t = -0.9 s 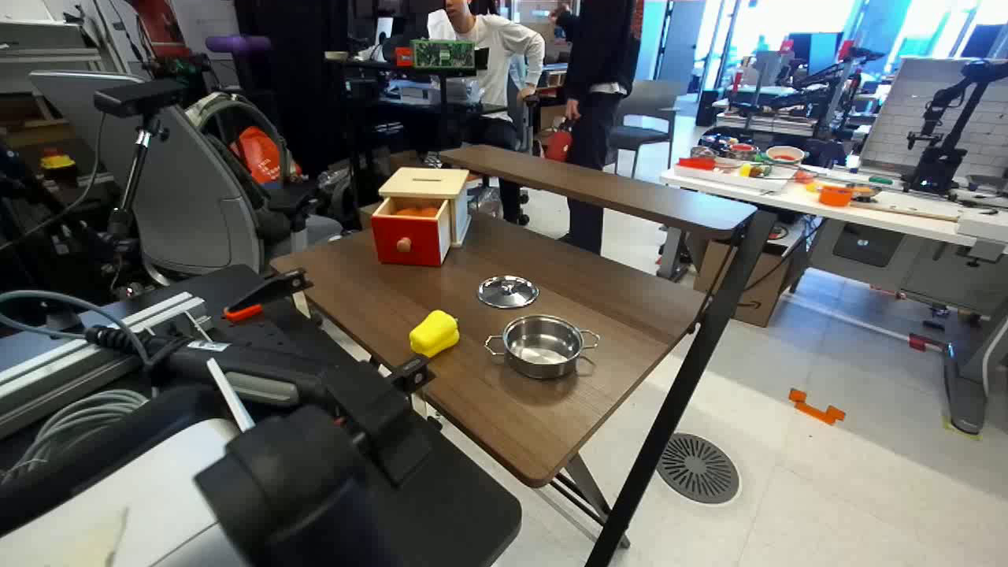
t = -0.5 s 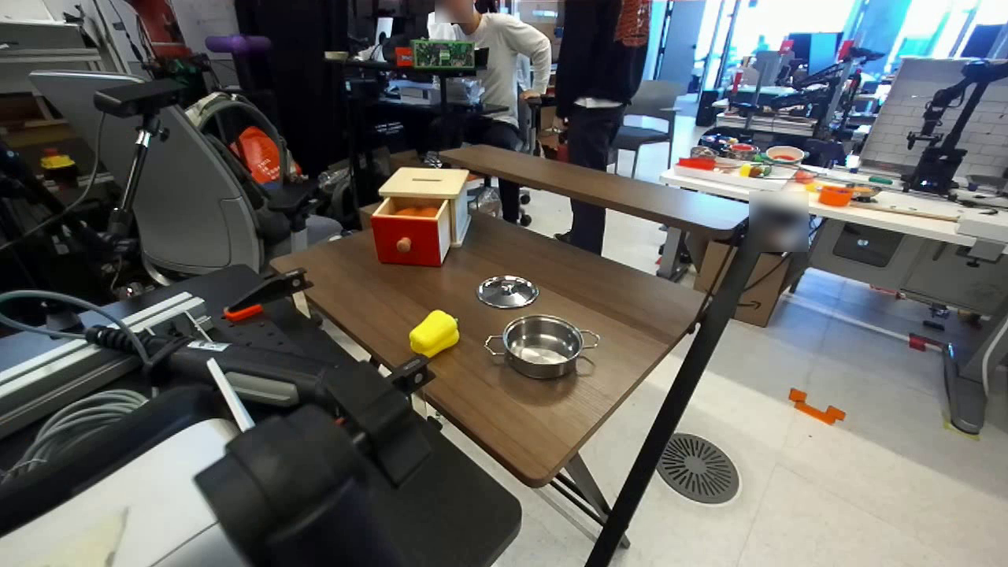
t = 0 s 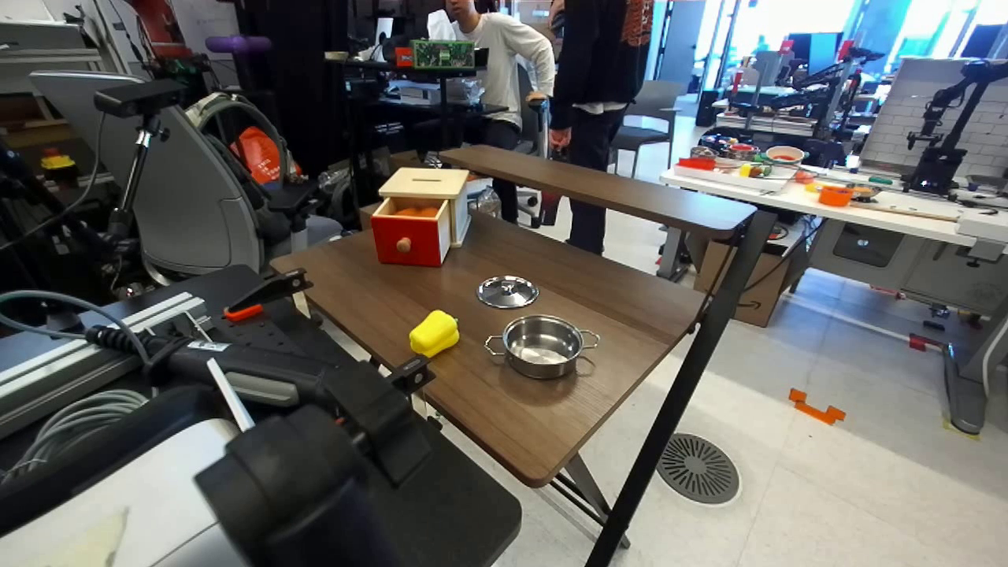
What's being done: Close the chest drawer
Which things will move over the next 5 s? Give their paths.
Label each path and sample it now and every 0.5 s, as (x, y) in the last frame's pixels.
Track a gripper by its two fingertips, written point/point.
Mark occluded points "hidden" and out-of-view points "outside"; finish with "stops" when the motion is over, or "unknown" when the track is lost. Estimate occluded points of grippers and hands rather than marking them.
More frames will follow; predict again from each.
gripper: (258, 9)/(232, 1) (341, 80)/(303, 75) (387, 156)/(342, 149) (402, 203)/(352, 195) (407, 225)/(357, 215) (411, 235)/(359, 228) (412, 237)/(362, 230) (422, 238)/(374, 233) (426, 233)/(379, 229) (430, 228)/(385, 223) (435, 226)/(394, 220)

